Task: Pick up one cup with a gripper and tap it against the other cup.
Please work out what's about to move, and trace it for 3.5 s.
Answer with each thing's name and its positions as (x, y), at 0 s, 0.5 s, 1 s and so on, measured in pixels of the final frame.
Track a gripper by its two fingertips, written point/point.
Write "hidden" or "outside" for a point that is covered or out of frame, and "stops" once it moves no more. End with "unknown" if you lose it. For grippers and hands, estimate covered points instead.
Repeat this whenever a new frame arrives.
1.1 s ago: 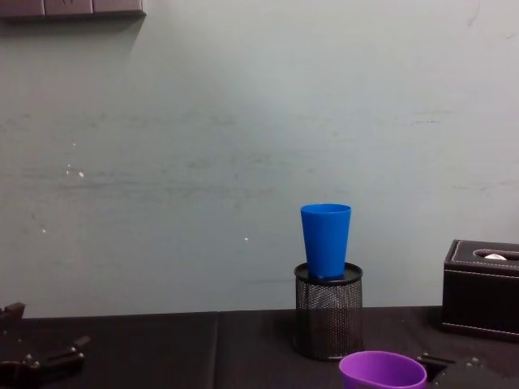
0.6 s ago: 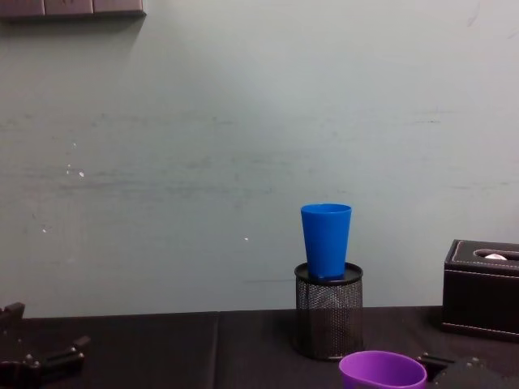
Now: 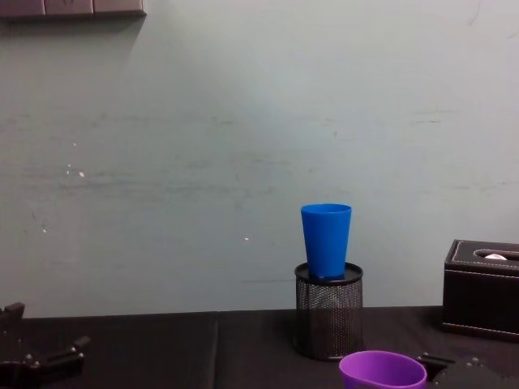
robot's right gripper: outside/(387, 366) outside/(393, 362) (354, 387)/(395, 347) (377, 306)/(426, 279) (433, 309)/(495, 288) (441, 321)/(503, 299) stops

